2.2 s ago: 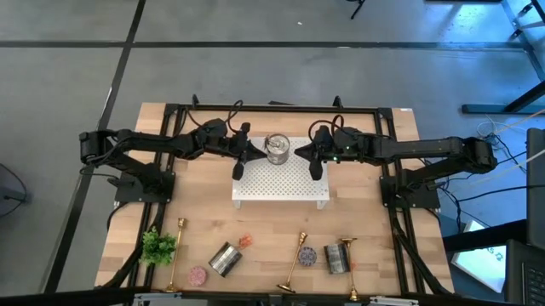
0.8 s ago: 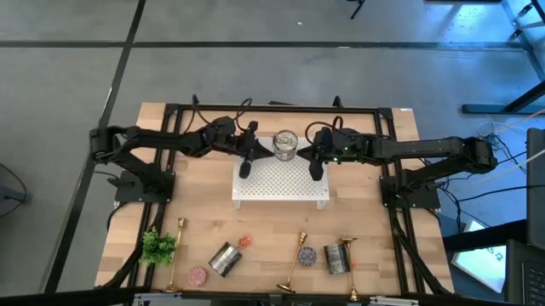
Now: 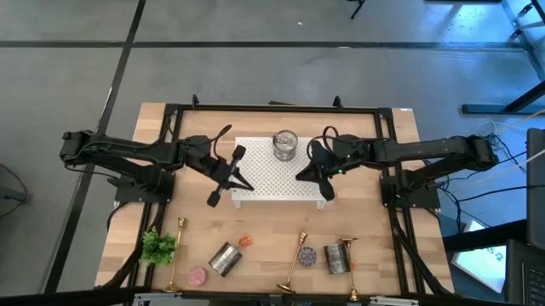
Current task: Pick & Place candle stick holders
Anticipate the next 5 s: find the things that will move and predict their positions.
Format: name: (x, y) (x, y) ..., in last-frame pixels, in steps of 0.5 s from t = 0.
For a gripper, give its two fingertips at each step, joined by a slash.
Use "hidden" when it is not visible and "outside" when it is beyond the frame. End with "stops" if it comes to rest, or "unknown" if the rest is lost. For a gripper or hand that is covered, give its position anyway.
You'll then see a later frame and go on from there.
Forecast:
robot's left gripper: (255, 189)/(254, 190) (255, 189)/(254, 189) (253, 196)/(253, 196) (249, 210)/(249, 210) (250, 209)/(250, 209) (252, 203)/(252, 203) (256, 189)/(256, 190) (257, 189)/(257, 189) (258, 196)/(258, 196) (255, 210)/(255, 211) (256, 210)/(255, 211)
robot's right gripper: (296, 179)/(295, 177) (298, 196)/(297, 194) (299, 207)/(298, 205) (299, 215)/(298, 212) (299, 215)/(298, 212) (302, 216)/(302, 214) (304, 220)/(304, 218) (308, 234)/(308, 232) (311, 258)/(310, 256) (318, 259)/(315, 251) (316, 266)/(312, 247)

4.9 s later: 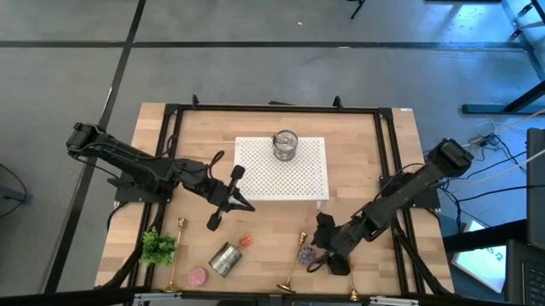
robot's left gripper: (256, 210)/(255, 210) (255, 210)/(255, 211) (249, 217)/(249, 217) (236, 242)/(236, 242) (234, 248)/(234, 248) stops
robot's right gripper: (316, 263)/(311, 245) (313, 264)/(309, 245) (306, 272)/(303, 251) (308, 274)/(309, 250) (306, 271)/(307, 247) (304, 268)/(307, 245) (306, 271)/(308, 248) (302, 269)/(305, 246) (302, 267)/(305, 247) (302, 267)/(305, 247) (308, 270)/(311, 252)

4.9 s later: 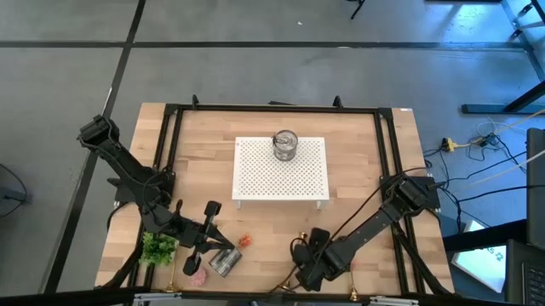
robot's right gripper: (306, 268)/(310, 251) (311, 264)/(315, 245) (311, 239)/(315, 219) (304, 196)/(309, 177) (312, 164)/(317, 146) (312, 160)/(317, 143) (307, 152)/(313, 137) (307, 153)/(314, 138) (308, 157)/(315, 142) stops

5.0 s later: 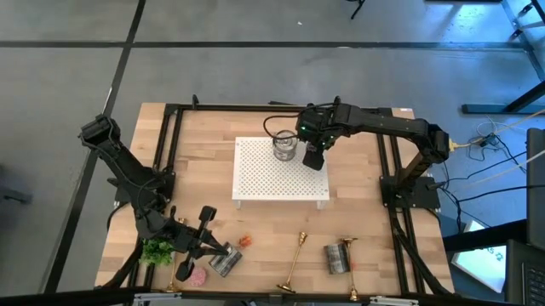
robot's right gripper: (309, 158)/(315, 142) (308, 159)/(314, 144) (307, 162)/(314, 143) (306, 159)/(314, 139) (305, 162)/(312, 142) (303, 162)/(310, 142) (301, 154)/(309, 133) (309, 162)/(315, 140) (302, 205)/(300, 180) (295, 258)/(280, 227) (310, 294)/(289, 263)

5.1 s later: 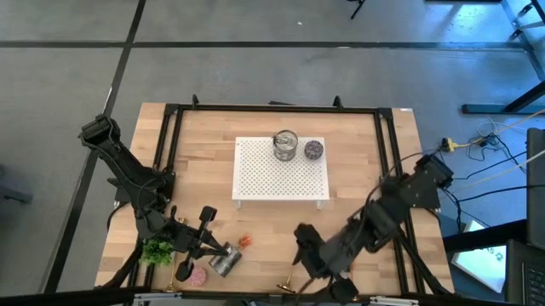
gold candlestick holder: (351, 268) hidden (351, 268) (351, 268) (351, 268) (351, 268) (350, 268) (349, 268) (341, 268) (334, 268) (327, 268)
smoky glass jar with orange tag: hidden hidden (337, 258) (337, 258) (337, 258) (337, 258) (337, 258) (336, 258) (330, 258) (319, 258) (308, 258)
robot's right gripper: (312, 296)/(294, 265) (331, 281)/(332, 251) (359, 268)/(373, 245) (373, 289)/(379, 265) (358, 282)/(374, 264) (340, 275)/(357, 258) (351, 275)/(367, 257) (353, 263)/(366, 252) (344, 267)/(357, 255) (334, 269)/(347, 257) (325, 263)/(338, 252)

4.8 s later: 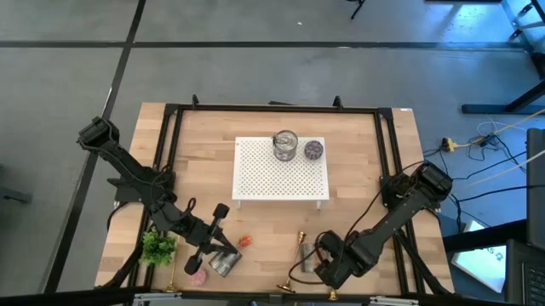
gold candlestick holder: (330, 268) (323, 269) (319, 269) (319, 259) (319, 248) (318, 237) (294, 232) (287, 241) (284, 241) (282, 238) (279, 231)
gold candlestick holder: (293, 263) (285, 260) (273, 255) (268, 252) (263, 249) (258, 246) (259, 247) (261, 247) (262, 249) (265, 250) (267, 251)
smoky glass jar with orange tag: (313, 258) (302, 258) (303, 258) (298, 264) (294, 271) (289, 278) (289, 280) stops
robot's left gripper: (238, 252)/(238, 253) (238, 252)/(238, 253) (238, 252)/(238, 253) (238, 252)/(238, 253) (238, 252)/(238, 253) (238, 252)/(238, 253) (238, 252)/(238, 253) (237, 251)/(237, 252) (253, 251)/(253, 251) (265, 233)/(263, 240) (266, 234)/(263, 242)
robot's right gripper: (328, 266)/(340, 254) (320, 268)/(332, 257) (315, 269)/(325, 259) (320, 264)/(323, 262) (326, 260)/(326, 259) (312, 240)/(313, 240) (289, 230)/(289, 229) (281, 243)/(281, 243) (277, 235)/(276, 235) (276, 237)/(276, 237) (274, 231)/(273, 231)

